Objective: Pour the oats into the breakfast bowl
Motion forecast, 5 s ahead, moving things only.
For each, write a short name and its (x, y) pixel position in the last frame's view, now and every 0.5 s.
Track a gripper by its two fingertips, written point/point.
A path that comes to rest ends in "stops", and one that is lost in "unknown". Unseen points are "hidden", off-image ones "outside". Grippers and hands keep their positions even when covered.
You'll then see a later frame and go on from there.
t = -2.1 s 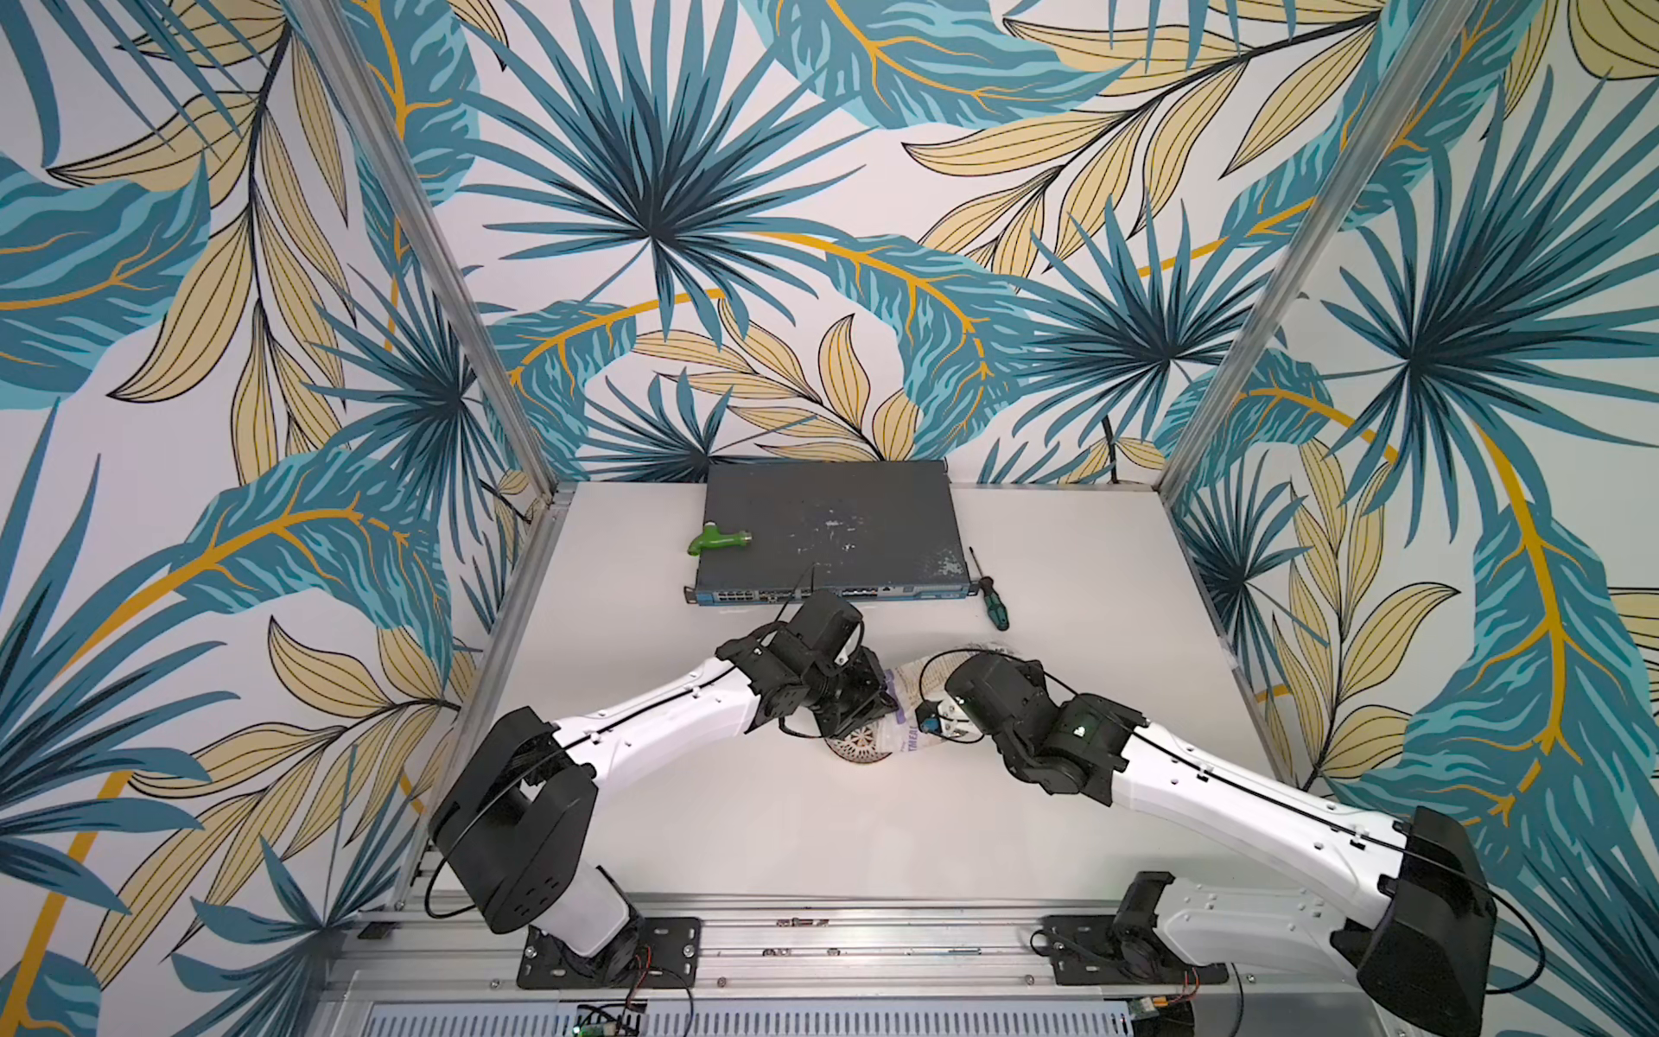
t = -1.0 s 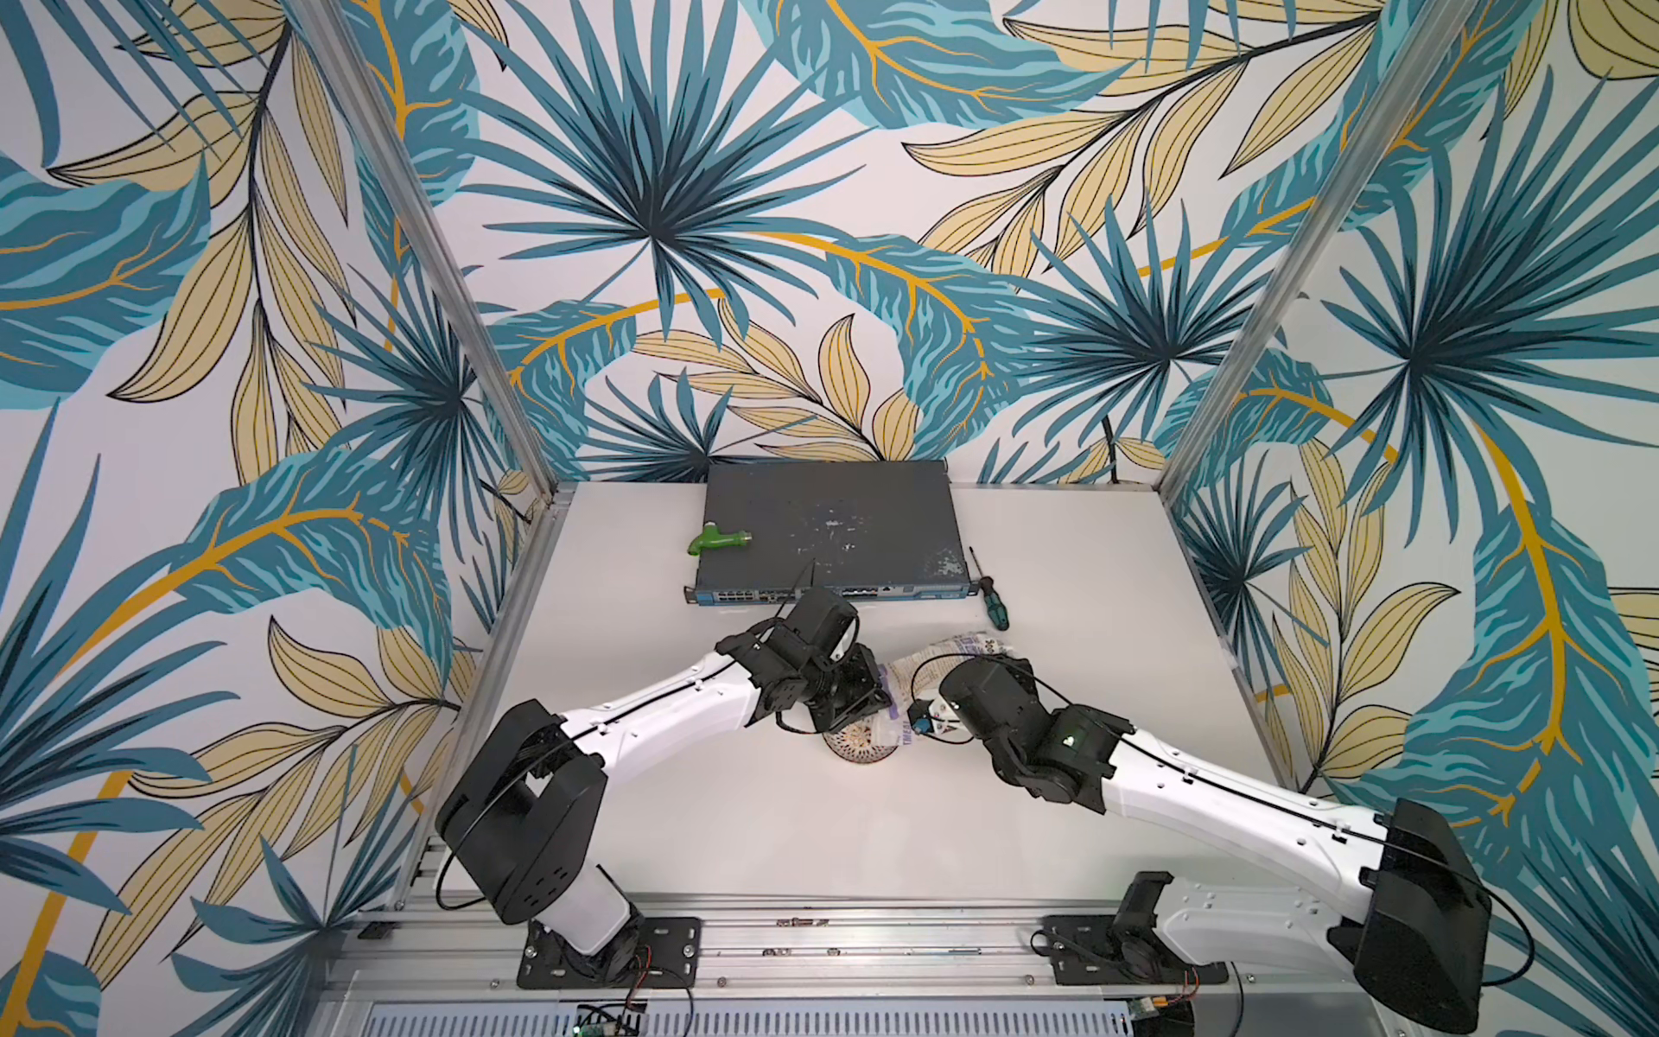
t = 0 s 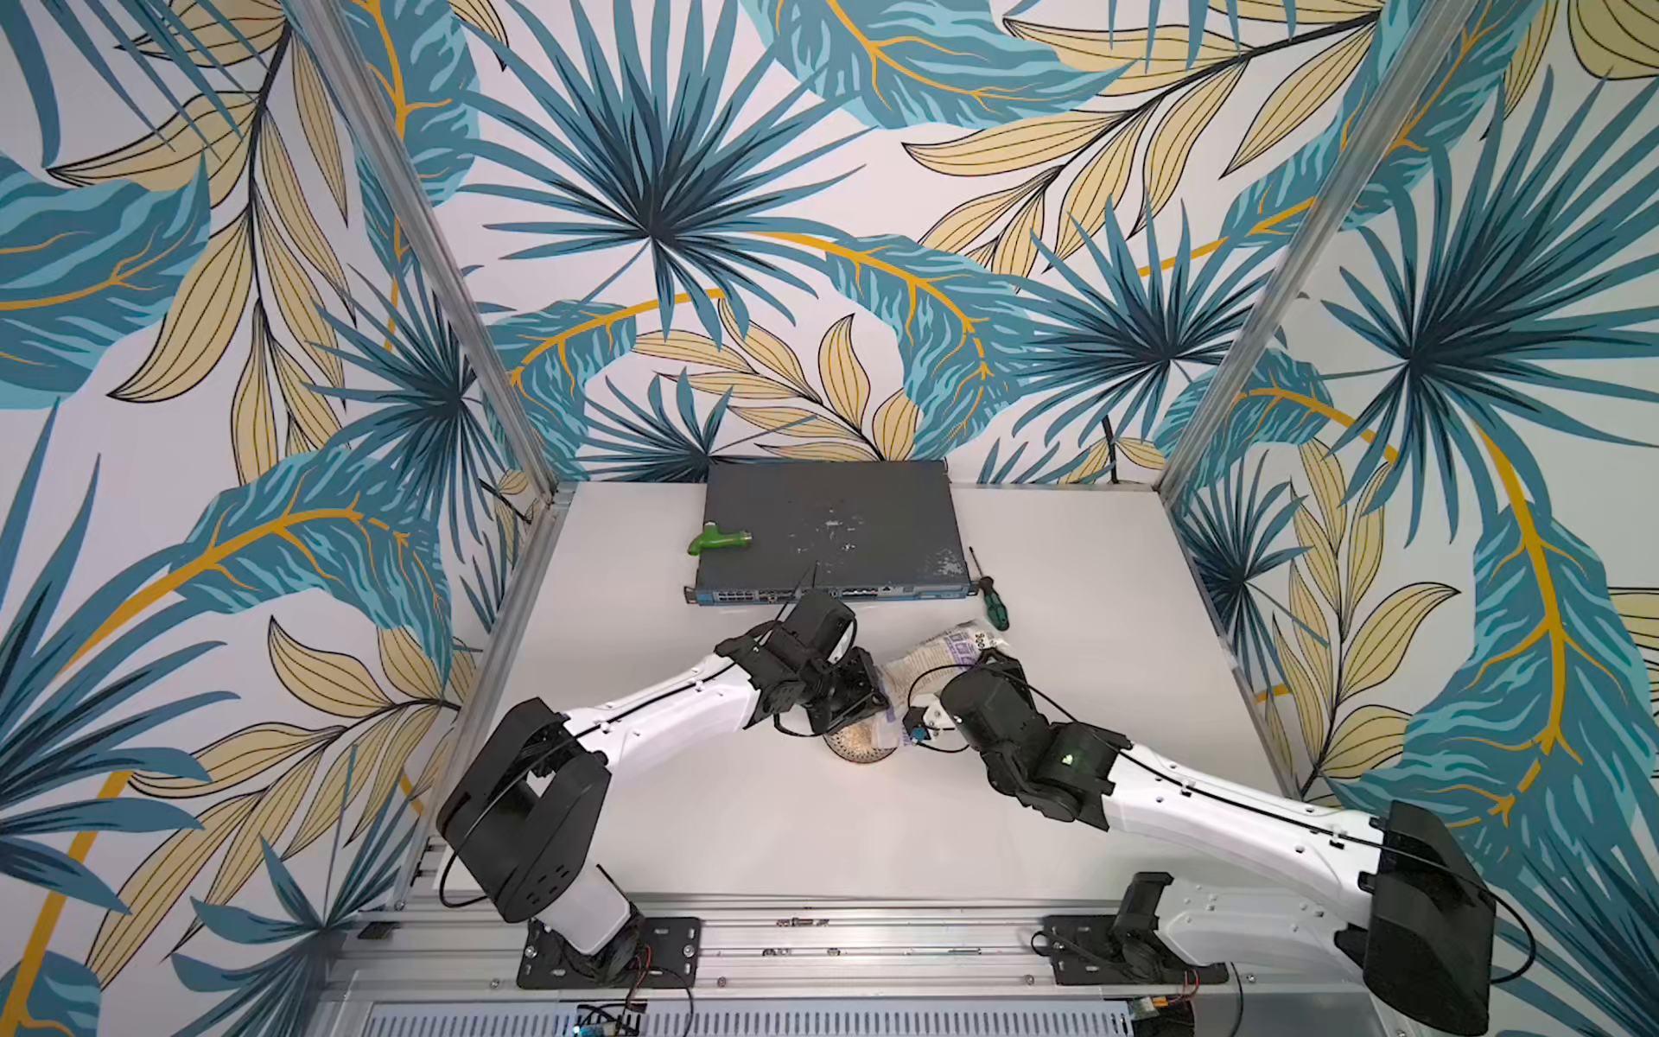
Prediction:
robot's right gripper: (996, 670)/(989, 650) (991, 669)/(984, 650) (988, 661)/(979, 643) (986, 656)/(976, 639) (986, 656)/(976, 639) (986, 653)/(975, 635) (985, 647)/(973, 630) (979, 646)/(967, 629) stops

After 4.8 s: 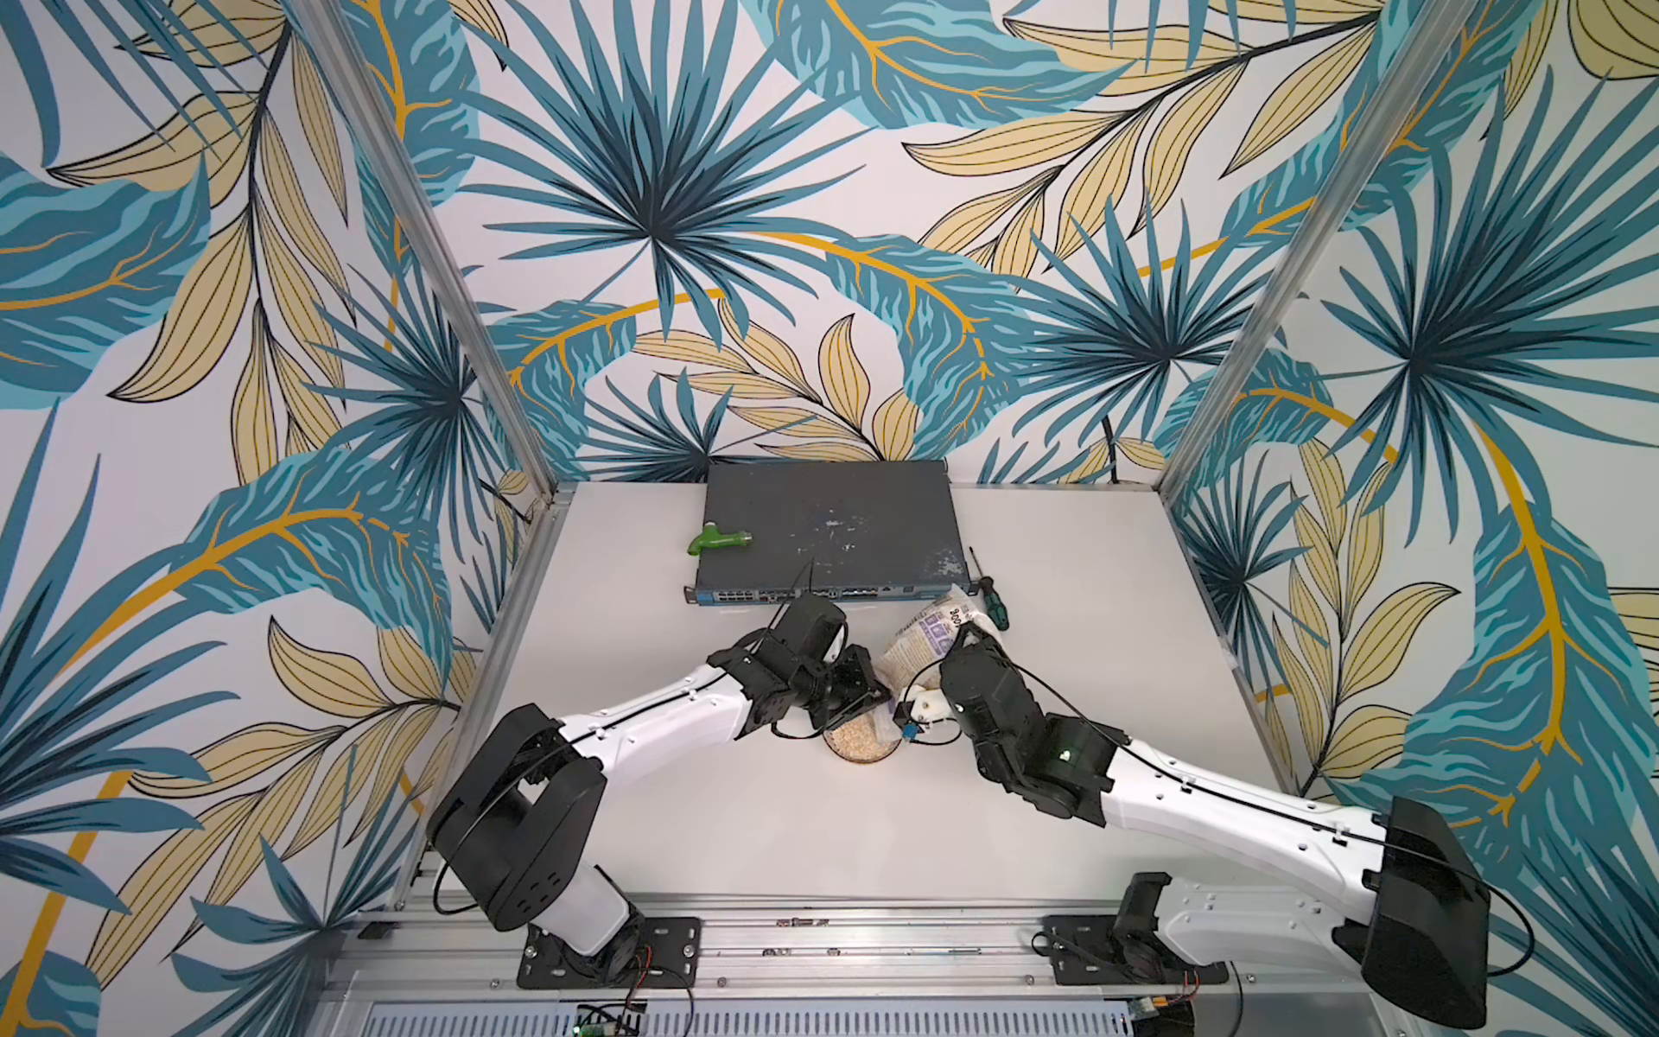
robot's right gripper: (978, 641)/(966, 624) (973, 635)/(960, 619) (971, 634)/(956, 619) (967, 633)/(953, 619) (980, 645)/(968, 630) (993, 652)/(984, 636) (1000, 658)/(993, 642) (1005, 658)/(998, 641) (1007, 658)/(1002, 641) (1004, 650)/(997, 635) (993, 646)/(984, 631)

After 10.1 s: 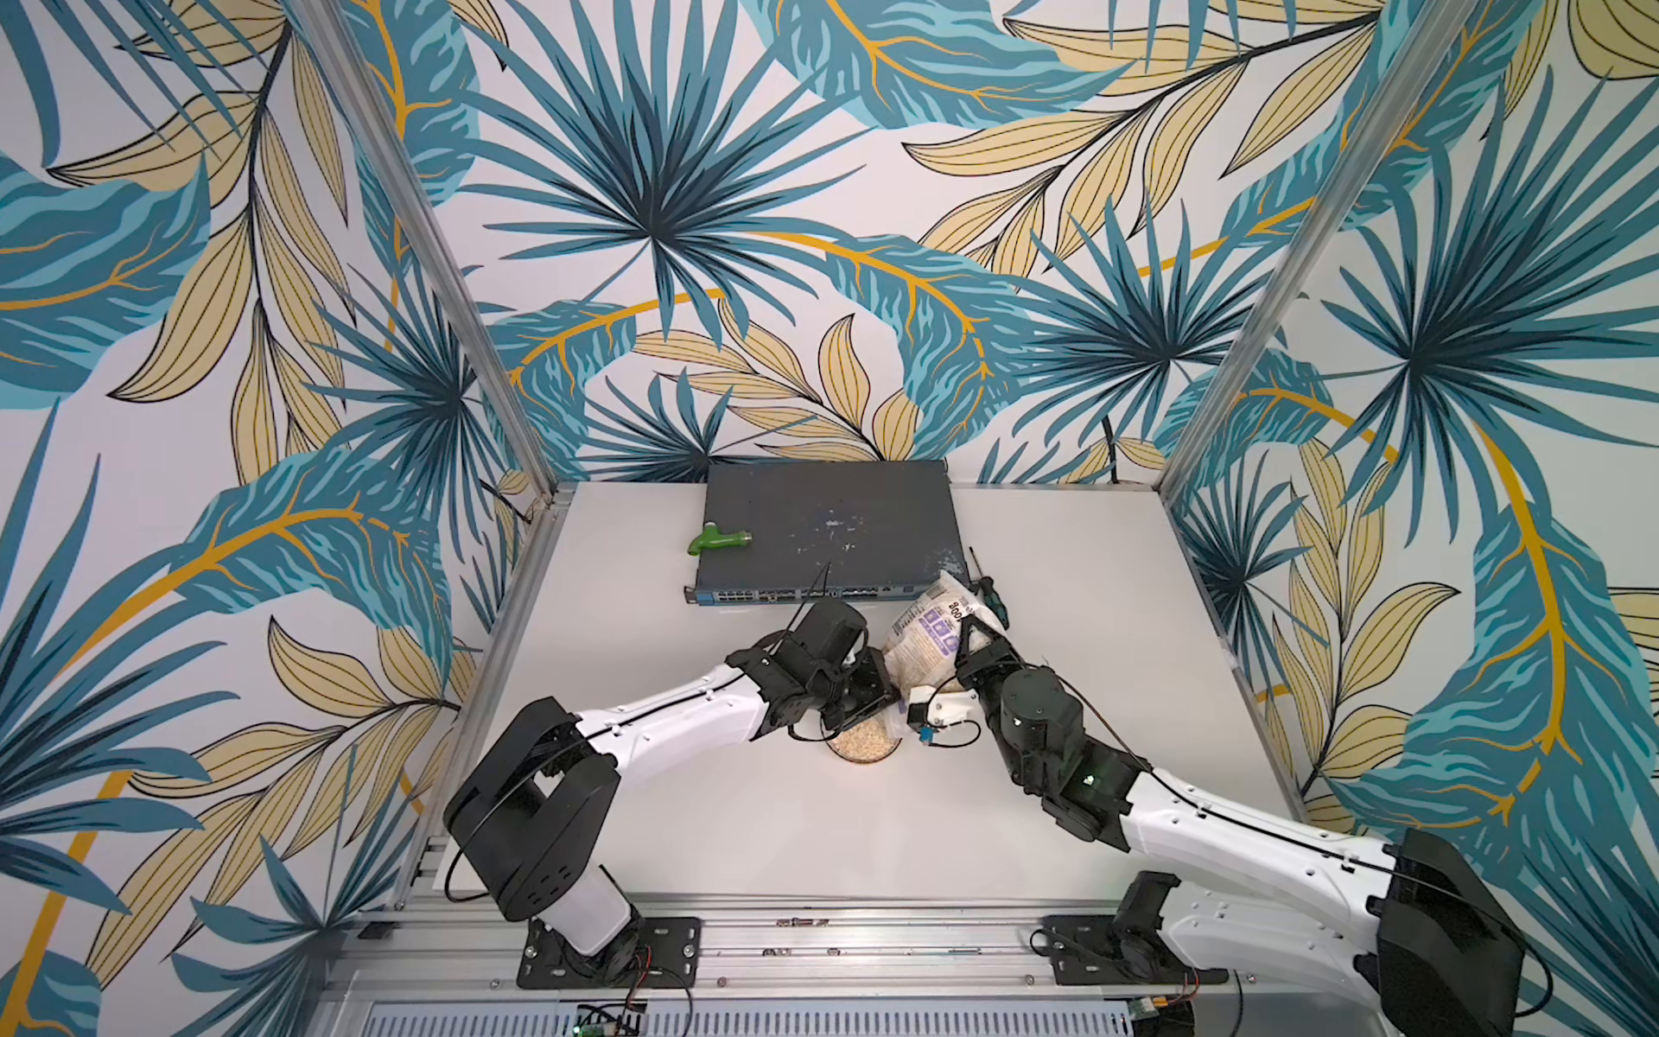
clear bag of oats with purple label: (936, 643) (931, 643) (929, 642) (928, 640) (935, 646) (943, 653) (950, 663) (953, 670) (950, 673) (954, 658) (965, 640)
robot's left gripper: (896, 697)/(897, 697) (894, 698)/(895, 697) (895, 697)/(896, 696) (892, 696)/(893, 695) (894, 692)/(895, 691) (900, 701)/(901, 700) (901, 703)/(902, 702) (905, 696)/(906, 696) (904, 692)/(905, 692) (915, 639)/(916, 638) (955, 619)/(956, 618)
robot's right gripper: (977, 630)/(967, 617) (966, 625)/(954, 612) (965, 623)/(952, 610) (963, 621)/(950, 608) (967, 619)/(955, 606) (989, 642)/(981, 627) (1001, 659)/(998, 643) (1014, 666)/(1016, 649) (1011, 681)/(1017, 662) (1000, 676)/(1015, 659) (989, 686)/(1011, 676)

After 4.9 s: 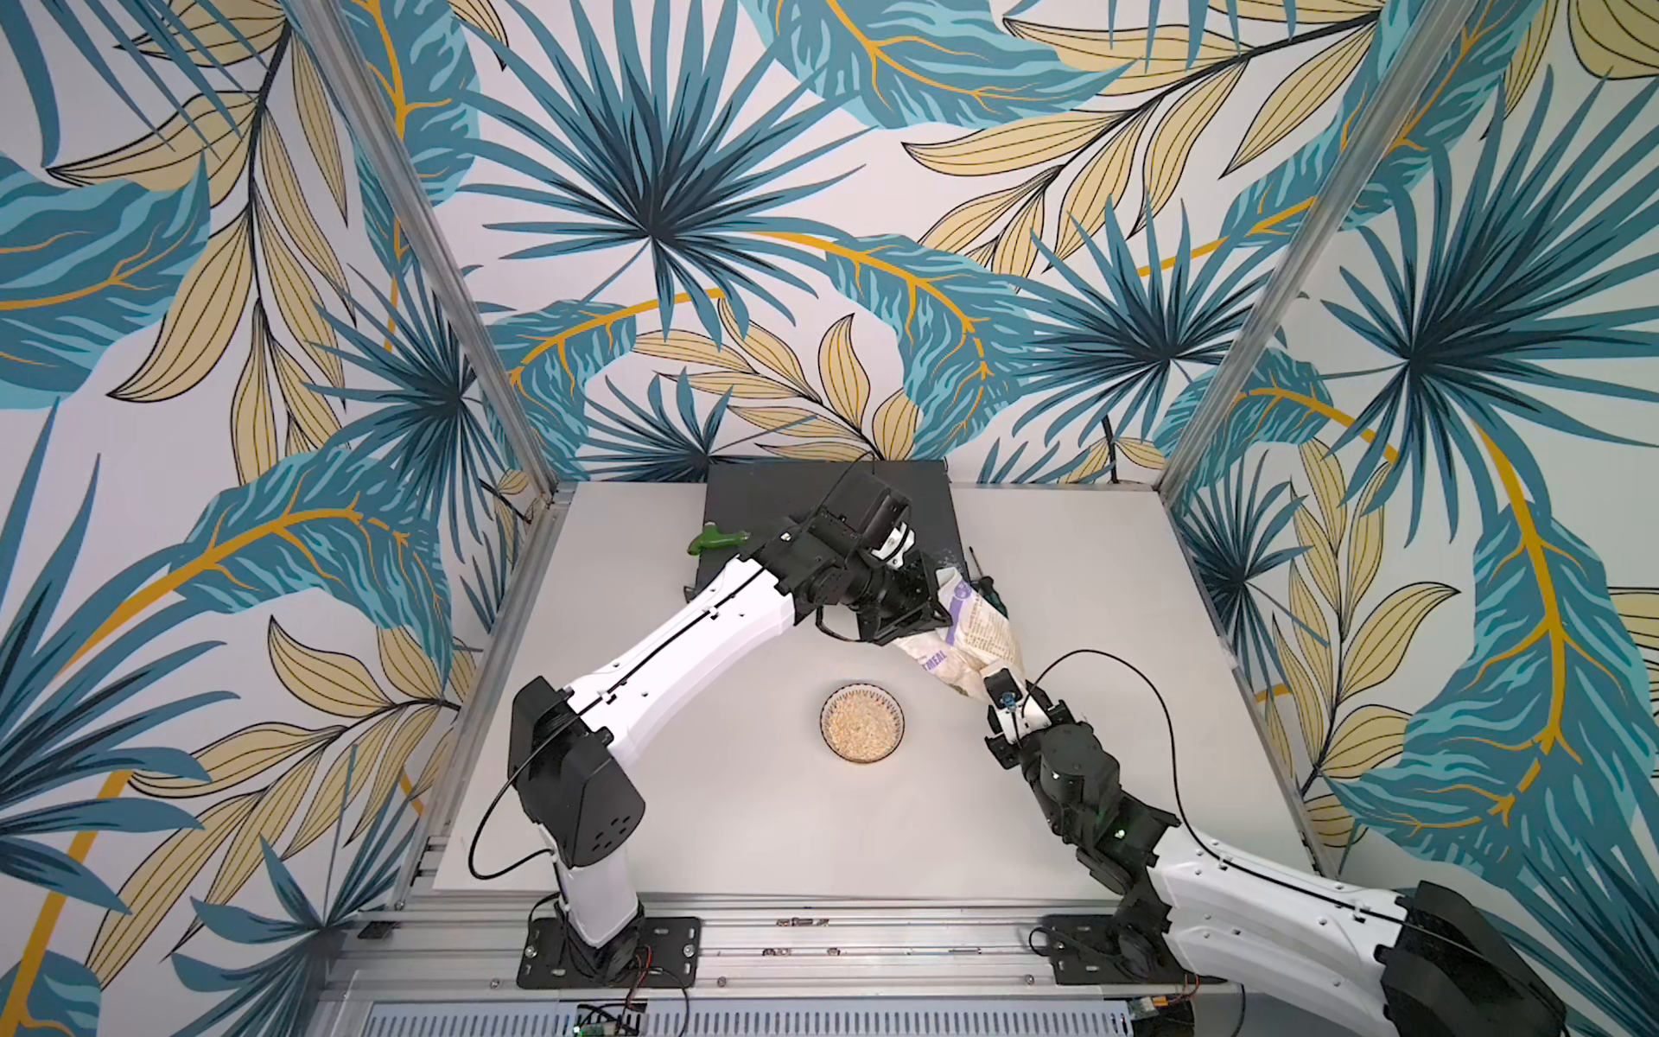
clear bag of oats with purple label: (962, 640) (977, 640) (962, 661) (964, 668) (968, 680) (973, 692) stops
robot's left gripper: (948, 619)/(949, 618) (972, 613)/(973, 612) (962, 619)/(964, 619) (964, 616)/(965, 615) (984, 639)/(986, 639) (998, 644)/(1019, 640) (836, 550)/(914, 542) (717, 645)/(795, 638) (718, 660)/(793, 649) (720, 655)/(795, 641) (728, 651)/(803, 641)
robot's right gripper: (991, 683)/(1013, 672) (973, 688)/(995, 680) (968, 701)/(1013, 693) (980, 685)/(1037, 673) (973, 699)/(1032, 685) (968, 687)/(1029, 673) (963, 639)/(1035, 622) (954, 685)/(1011, 666) (989, 672)/(993, 671) (973, 650)/(1003, 642) (971, 624)/(1007, 617)

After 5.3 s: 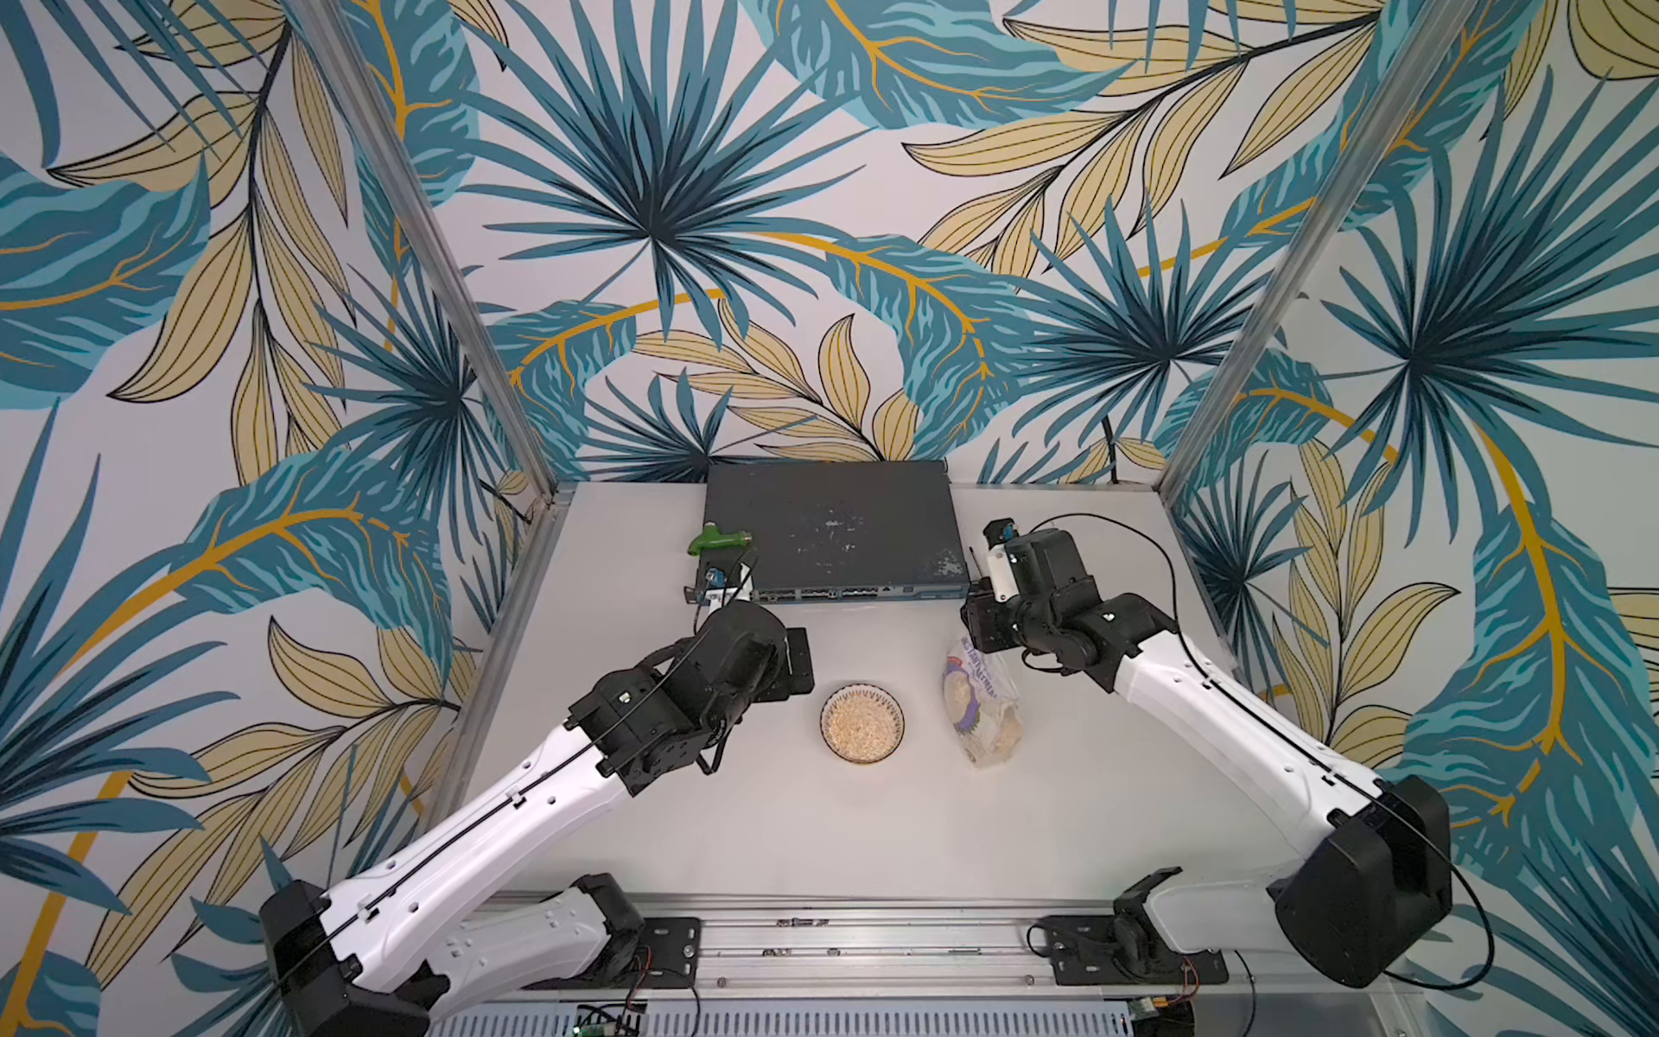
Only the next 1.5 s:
robot's left gripper: (730, 648)/(805, 641) (712, 621)/(790, 625) (622, 603)/(696, 599) (628, 601)/(693, 605)
robot's right gripper: (962, 614)/(994, 607) (960, 598)/(1015, 588) (1080, 612)/(1155, 629) (1113, 613)/(1183, 632)

